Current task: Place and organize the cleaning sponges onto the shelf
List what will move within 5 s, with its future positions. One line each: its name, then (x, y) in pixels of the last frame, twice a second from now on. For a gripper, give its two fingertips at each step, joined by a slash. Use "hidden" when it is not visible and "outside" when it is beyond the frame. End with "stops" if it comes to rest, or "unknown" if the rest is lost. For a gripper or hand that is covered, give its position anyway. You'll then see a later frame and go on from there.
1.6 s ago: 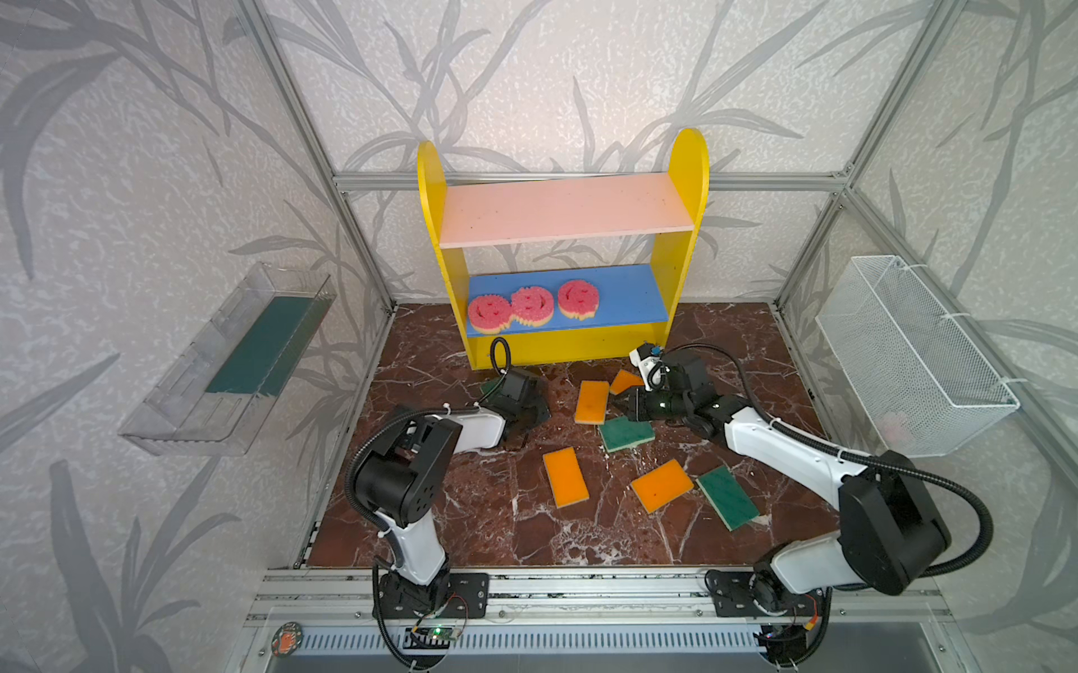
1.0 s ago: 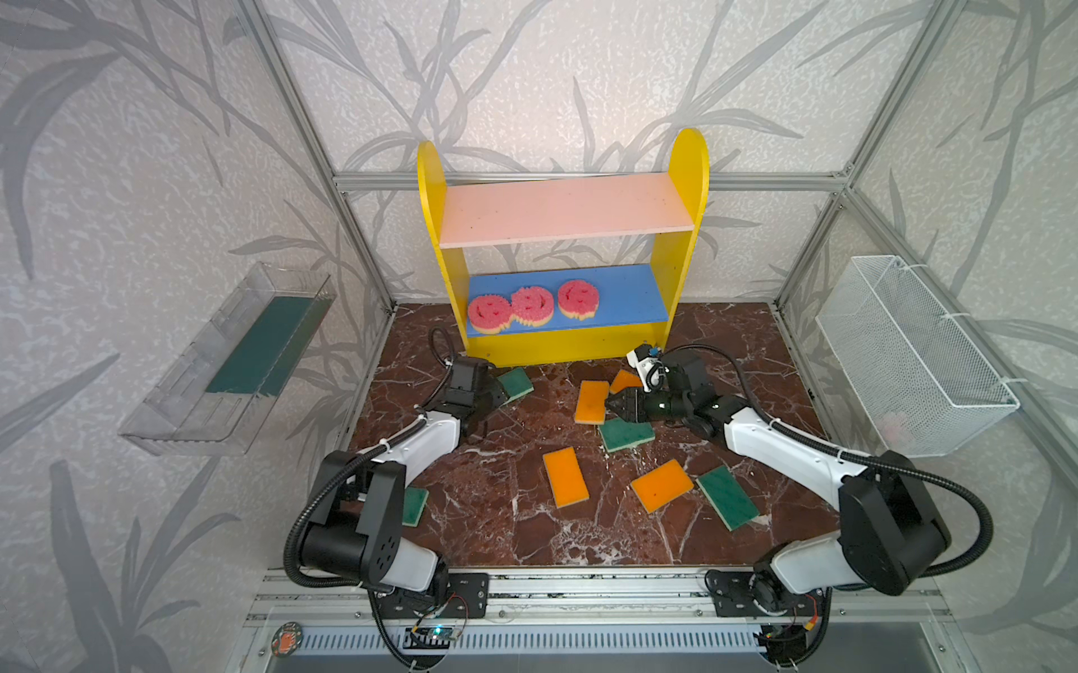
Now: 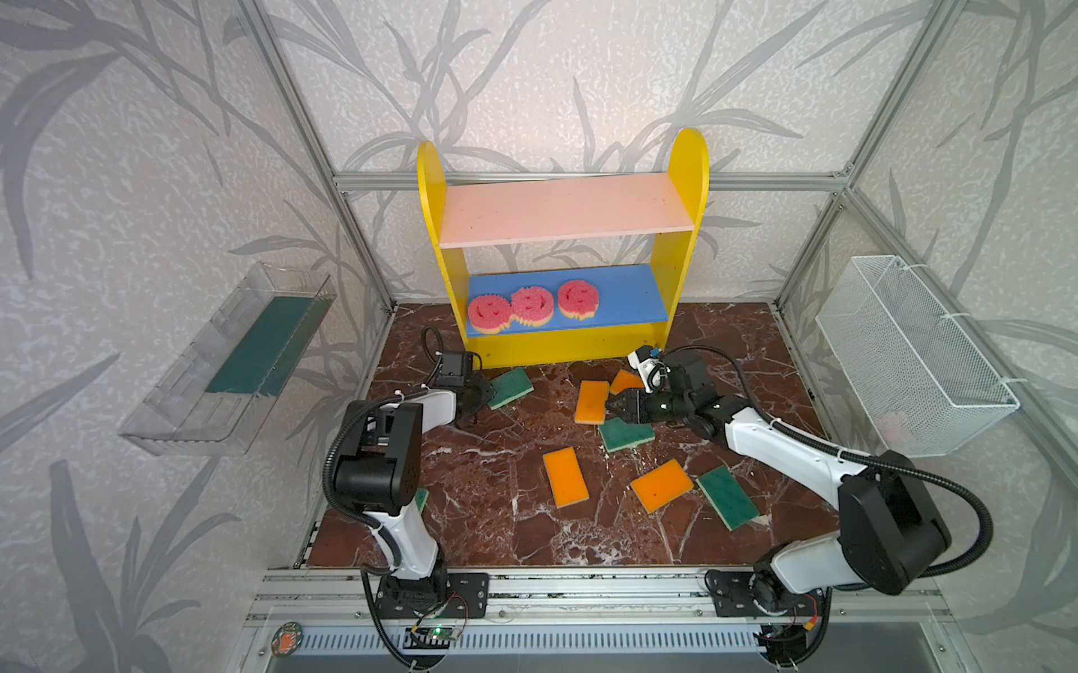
green sponge: (509, 389) (529, 402) (546, 414) stops
robot's left gripper: (481, 397)/(489, 390) (500, 408)/(500, 407) (518, 428)/(535, 419) (506, 398)/(507, 398) (516, 403)/(516, 403) (524, 419)/(524, 419) (528, 429)/(529, 429) (498, 434)/(528, 423) (486, 454)/(518, 443) stops
robot's right gripper: (606, 404)/(618, 404) (606, 404)/(618, 404) (598, 414)/(610, 413) (573, 427)/(574, 427) (563, 428)/(564, 428) (556, 413)/(557, 413) (559, 406)/(565, 407) (562, 399)/(575, 396) (555, 416)/(568, 413) (557, 419)/(565, 418) (555, 425)/(559, 424)

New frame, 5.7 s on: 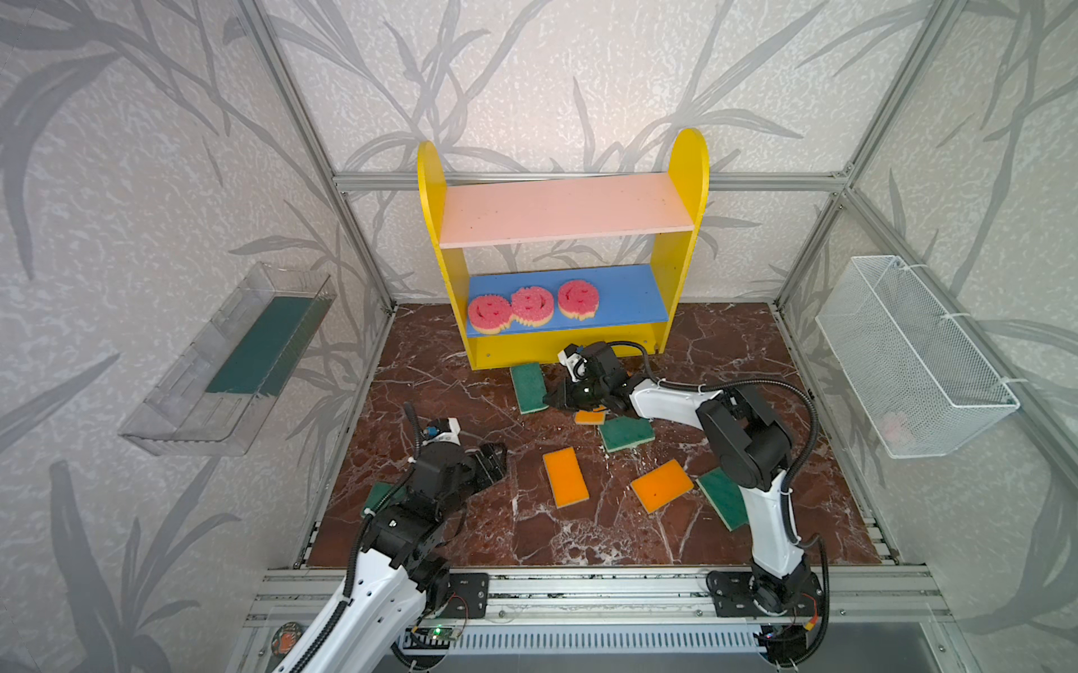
green sponge: (529, 387) (512, 359) (501, 356) (495, 351) stops
robot's left gripper: (477, 461)/(506, 447) (472, 459)/(502, 445) (462, 454)/(494, 440) (457, 441)/(491, 429) (456, 439)/(490, 426) (456, 437)/(490, 424) (456, 437)/(490, 424) (463, 427)/(501, 416) (519, 426)/(555, 423) (559, 433)/(587, 432) (575, 437)/(603, 436)
robot's right gripper: (543, 401)/(544, 401) (524, 377)/(524, 377) (510, 371)/(511, 371) (504, 362)/(504, 362) (499, 357)/(499, 358) (494, 355)/(503, 358) (491, 354)/(502, 358) (507, 378)/(523, 380) (585, 374)/(600, 375) (643, 413)/(659, 417) (642, 434)/(658, 440)

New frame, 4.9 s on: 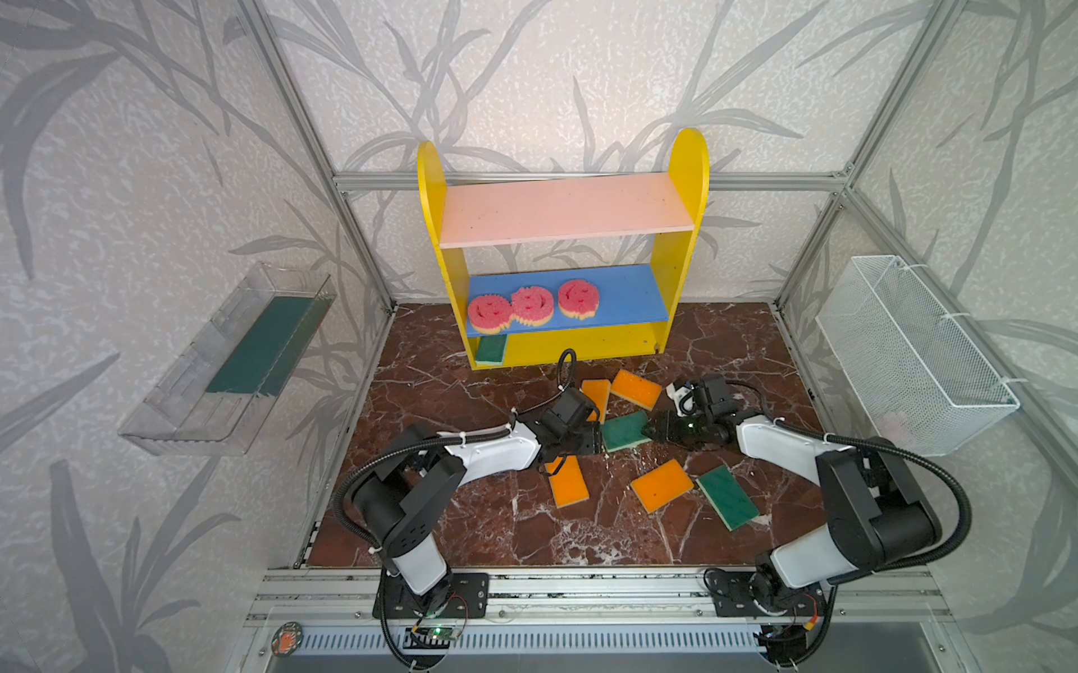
green sponge: (627, 432) (625, 430) (628, 423) (613, 416) (597, 419) (593, 419) (595, 417) (579, 405) (576, 397) (571, 392) (560, 379)
orange and yellow sponge: (593, 402) (593, 402) (591, 402) (580, 409) (568, 413) stops
robot's left gripper: (574, 438)/(601, 437) (568, 438)/(597, 437) (560, 424)/(589, 424) (565, 414)/(583, 414) (577, 413)/(589, 413) (576, 421)/(587, 420) (582, 423)/(583, 423) (566, 412)/(567, 412) (566, 405)/(567, 405) (564, 404)/(564, 404) (524, 424)/(555, 410)
robot's right gripper: (643, 432)/(659, 437) (646, 435)/(650, 436) (653, 425)/(654, 425) (641, 408)/(641, 408) (619, 412)/(620, 412) (613, 404)/(614, 404) (604, 396)/(615, 396) (606, 415)/(617, 415) (587, 421)/(597, 421) (587, 416)/(588, 416) (574, 399)/(575, 399)

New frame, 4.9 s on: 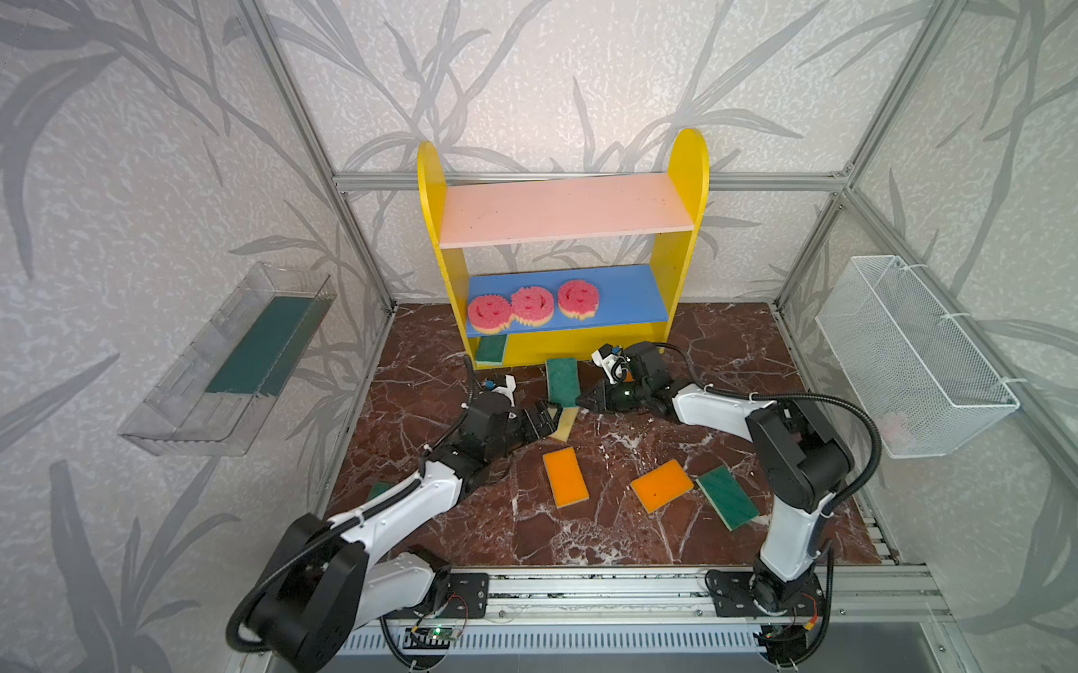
green sponge: (563, 382) (543, 362) (530, 352) (522, 347) stops
robot's left gripper: (530, 421)/(560, 408) (500, 459)/(533, 445) (496, 472)/(529, 457) (495, 473)/(529, 458) (495, 472)/(530, 458) (496, 474)/(531, 459) (496, 473)/(531, 458) (497, 472)/(532, 457) (497, 470)/(532, 456) (515, 426)/(554, 421) (532, 420)/(571, 423)
robot's right gripper: (577, 402)/(577, 402) (554, 379)/(555, 379) (533, 367)/(534, 367) (529, 362)/(529, 362) (525, 356)/(526, 356) (526, 357)/(527, 358) (527, 358)/(529, 359) (526, 357)/(532, 360) (521, 360)/(534, 365) (538, 378)/(559, 384) (611, 373)/(629, 381)

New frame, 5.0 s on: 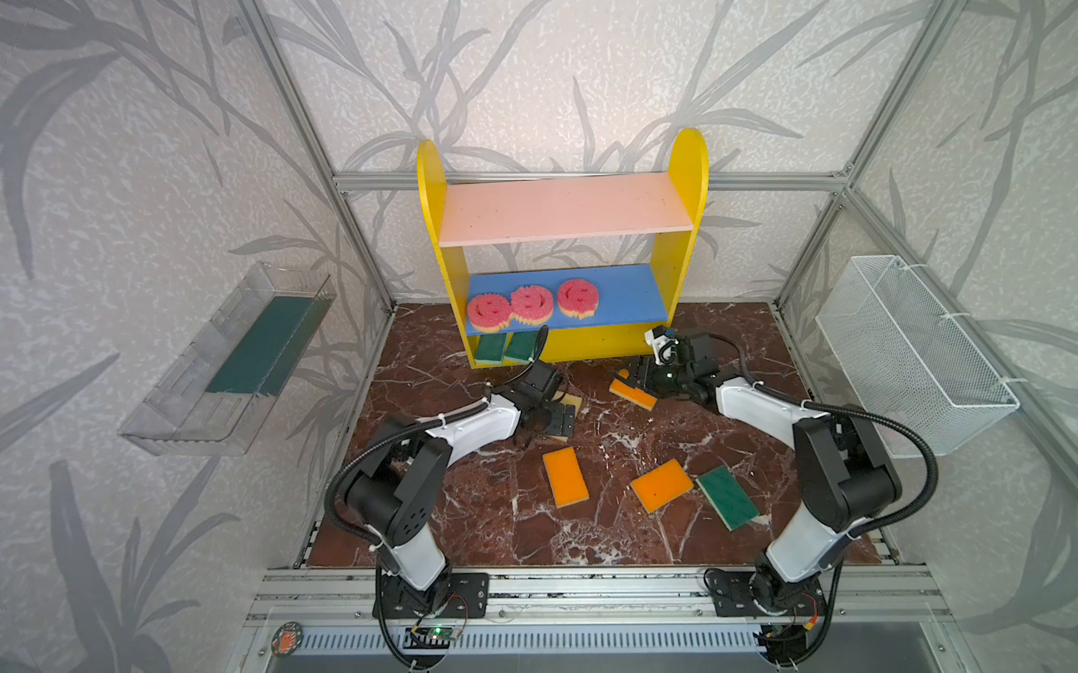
orange and yellow sponge: (563, 416) (566, 414) (569, 411) (587, 358) (591, 333) (590, 333) (598, 328) (604, 326) (605, 328) (611, 317) (596, 251)
robot's left gripper: (532, 420)/(571, 423) (539, 424)/(575, 432) (548, 424)/(573, 428) (584, 380)/(597, 371) (598, 354)/(600, 343) (596, 353)/(599, 341) (606, 352)/(610, 338) (613, 356)/(618, 342) (611, 361)/(620, 341) (563, 379)/(587, 364) (530, 415)/(562, 406)
robot's right gripper: (611, 373)/(629, 381) (621, 385)/(639, 393) (628, 385)/(644, 393) (631, 374)/(640, 379) (619, 368)/(627, 372) (609, 363)/(620, 358) (602, 362)/(615, 354) (606, 357)/(615, 352) (613, 353)/(614, 352) (623, 351)/(625, 350) (610, 279)/(611, 278)

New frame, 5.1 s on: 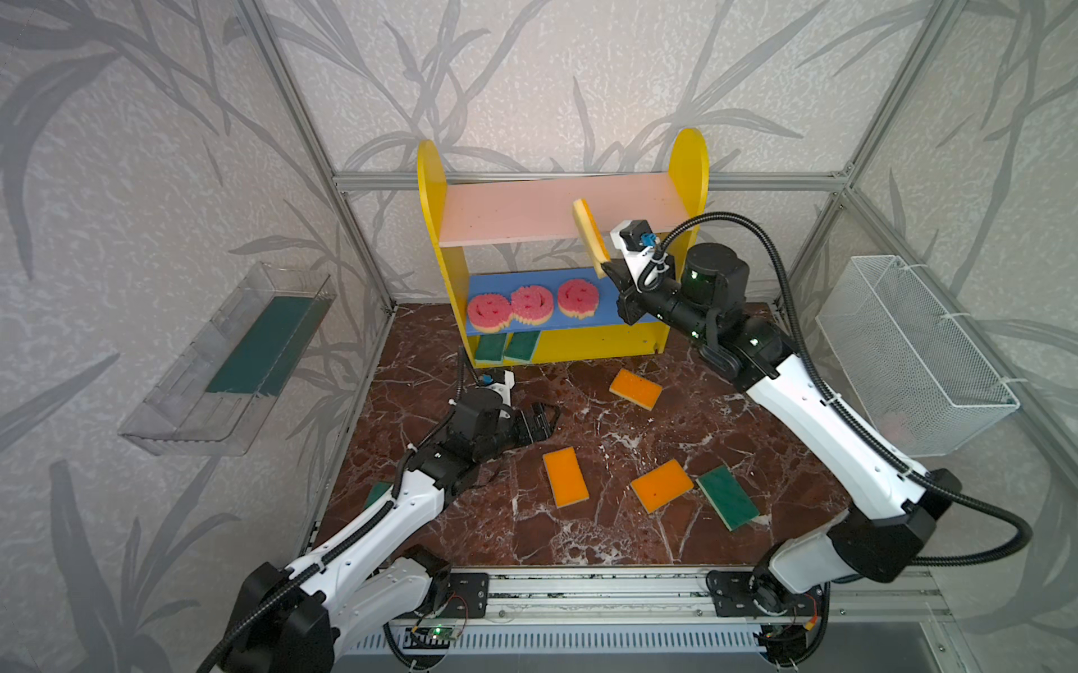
orange and yellow sponge: (591, 236) (541, 203) (519, 205) (507, 224) (509, 222) (509, 222) (509, 222) (508, 221) (507, 219) hidden (504, 214)
robot's left gripper: (526, 419)/(559, 411) (516, 439)/(550, 431) (514, 442)/(548, 433) (511, 443)/(546, 434) (510, 398)/(548, 391) (505, 336)/(545, 331) (512, 248)/(549, 251) (527, 229)/(564, 237) (511, 227)/(550, 237) (487, 223)/(528, 230) (488, 222)/(538, 226)
robot's right gripper: (601, 265)/(603, 264) (544, 222)/(545, 221) (529, 234)/(540, 224) (516, 249)/(548, 220) (521, 243)/(559, 212) (566, 270)/(605, 246) (658, 327)/(697, 318) (664, 354)/(700, 346) (661, 355)/(696, 348) stops

